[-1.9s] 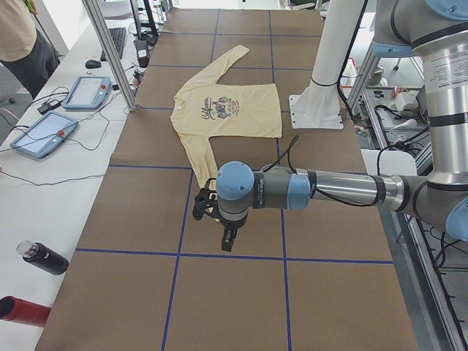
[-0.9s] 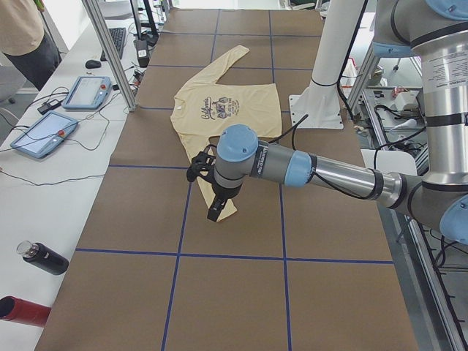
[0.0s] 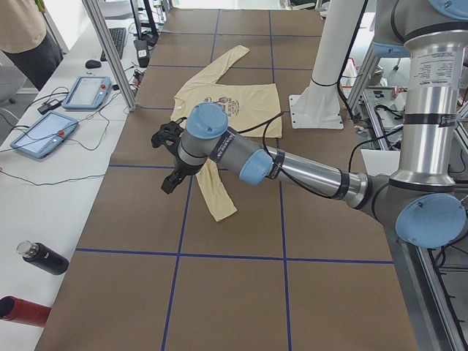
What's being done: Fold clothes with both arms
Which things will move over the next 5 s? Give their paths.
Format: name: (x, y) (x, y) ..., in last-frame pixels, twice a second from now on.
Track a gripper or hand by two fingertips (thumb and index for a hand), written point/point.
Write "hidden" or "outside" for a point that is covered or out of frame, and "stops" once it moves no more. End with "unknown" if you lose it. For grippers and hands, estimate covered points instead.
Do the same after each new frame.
robot's right gripper: outside (230, 19)/(229, 14) (237, 35)/(237, 29) (240, 45)/(240, 39) (241, 47)/(240, 42) (239, 48)/(239, 44) (239, 48)/(238, 46) (238, 47)/(238, 47) (228, 45)/(228, 45) (209, 53)/(209, 53) (202, 72)/(202, 72)

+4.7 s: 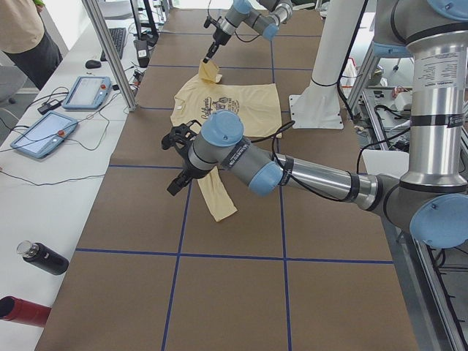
human hand on the right: outside outside outside outside outside outside outside outside (12, 16)/(15, 21) (16, 12)/(20, 17) (22, 7)/(27, 13)
robot's left gripper: (174, 190)/(194, 173) (174, 190)/(194, 173) (174, 192)/(194, 174) (175, 192)/(194, 174) (181, 192)/(200, 175) (195, 202)/(211, 186) (210, 200)/(222, 183) (217, 204)/(228, 188) (223, 208)/(232, 194) (225, 212)/(234, 199) (228, 213)/(236, 202)
robot's right gripper: (205, 61)/(205, 61) (198, 85)/(198, 84) (195, 107)/(196, 104) (193, 107)/(199, 97) (192, 91)/(198, 81) (204, 57)/(205, 49) (221, 34)/(219, 26) (229, 26)/(227, 20) stops

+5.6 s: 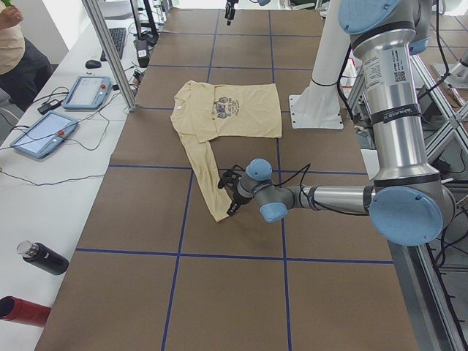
yellow long-sleeve shirt: (220, 121) (220, 121) (220, 121) (220, 121) (220, 121) (221, 118) (223, 115) (224, 112) stops
reacher tool with green handle: hidden hidden (55, 99) (65, 109) (76, 119) stops
human hand on the right: (16, 10)/(22, 17) (22, 27)/(25, 35) (28, 42)/(29, 51) (39, 40)/(42, 48) (51, 39)/(55, 46) (49, 30)/(55, 36) (48, 20)/(53, 26) (46, 12)/(53, 18) outside outside outside
human hand on the left: outside outside outside outside (13, 29)/(11, 39) (19, 20)/(20, 28) (26, 11)/(29, 17) (31, 4)/(36, 9) outside outside outside
robot's left gripper: (229, 213)/(236, 204) (230, 213)/(236, 205) (231, 213)/(236, 206) (232, 211)/(234, 208) (232, 200)/(232, 200) (220, 167)/(220, 167) (208, 107)/(208, 107) (203, 74)/(203, 74) (207, 66)/(207, 66) (209, 65)/(210, 57) (214, 86)/(219, 75)

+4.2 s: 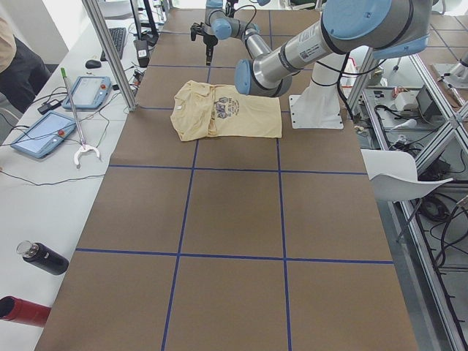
human hand on the right: outside outside outside (54, 11)/(60, 15) (55, 27)/(59, 32) (59, 20)/(64, 24) (64, 11)/(69, 14) (68, 4)/(72, 7) outside outside outside
human hand on the left: outside outside outside outside outside outside outside outside (18, 62)/(16, 69) (25, 60)/(23, 67) (36, 57)/(35, 64)
robot's left gripper: (209, 65)/(209, 63) (210, 70)/(212, 60) (220, 97)/(225, 85) (238, 120)/(244, 106) (264, 137)/(265, 122) (276, 140)/(277, 131) (280, 140)/(280, 132) (280, 138)/(280, 134) (280, 135)/(280, 135) (279, 134)/(279, 134) (279, 130)/(279, 130)
robot's right gripper: (228, 26)/(226, 19) (226, 25)/(224, 20) (230, 35)/(230, 30) (251, 55)/(252, 48) (265, 65)/(266, 58) (266, 66)/(267, 59) (266, 66)/(267, 59) (266, 66)/(267, 59) (266, 68)/(266, 61) (268, 77)/(270, 69) (272, 84)/(273, 79)

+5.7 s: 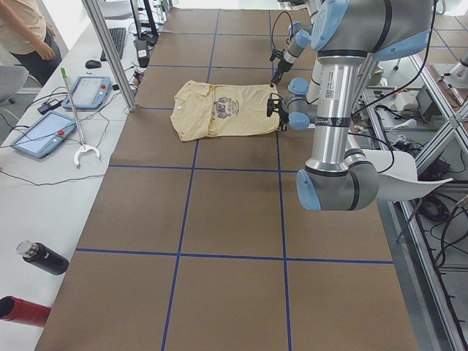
yellow long-sleeve shirt: (225, 110) (225, 110) (225, 109) (225, 109) (228, 108) (243, 106) (251, 106) (245, 109) (239, 112) stops
human hand on the right: (50, 33)/(54, 38) (51, 44)/(54, 49) (47, 42)/(51, 48) (43, 40)/(48, 45) (40, 38)/(46, 42) outside outside outside outside outside outside
human hand on the left: (52, 52)/(51, 59) (51, 47)/(52, 54) (38, 56)/(39, 63) (23, 67)/(25, 74) (13, 74)/(16, 81) (23, 65)/(24, 72) (29, 59)/(30, 67) outside outside outside outside
robot's left gripper: (279, 129)/(279, 129) (279, 129)/(279, 129) (280, 129)/(280, 129) (280, 128)/(280, 128) (282, 119)/(282, 118) (301, 90)/(301, 90) (300, 95)/(300, 95) (263, 110)/(263, 110) (239, 110)/(239, 110) (223, 126)/(223, 126) (218, 131)/(219, 128)
robot's right gripper: (271, 87)/(272, 83) (272, 88)/(273, 83) (273, 88)/(273, 84) (273, 87)/(273, 85) (272, 75)/(272, 75) (290, 49)/(290, 49) (286, 49)/(286, 49) (252, 65)/(252, 65) (231, 61)/(231, 60) (219, 77)/(219, 77) (215, 81)/(217, 78)

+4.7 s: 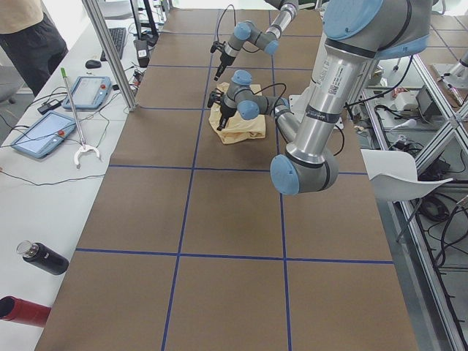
yellow long-sleeve shirt: (237, 113) (237, 113) (237, 113) (237, 113) (237, 113) (236, 113) (236, 113) (221, 121) (208, 128) (200, 135) (200, 135)
robot's left gripper: (220, 130)/(220, 129) (218, 130)/(221, 122) (231, 132)/(234, 118) (253, 135)/(255, 121) (258, 137)/(259, 127) (260, 136)/(261, 130) (259, 134)/(259, 134) (228, 141)/(228, 141) (172, 143)/(173, 143) (155, 142)/(159, 138) (158, 145)/(170, 134)
robot's right gripper: (217, 80)/(217, 79) (214, 79)/(218, 73) (218, 71)/(220, 64) (218, 70)/(220, 62) (218, 70)/(220, 62) (218, 70)/(220, 62) (218, 70)/(220, 63) (218, 70)/(220, 63) (218, 70)/(221, 63) (218, 73)/(221, 66) (213, 91)/(218, 84)

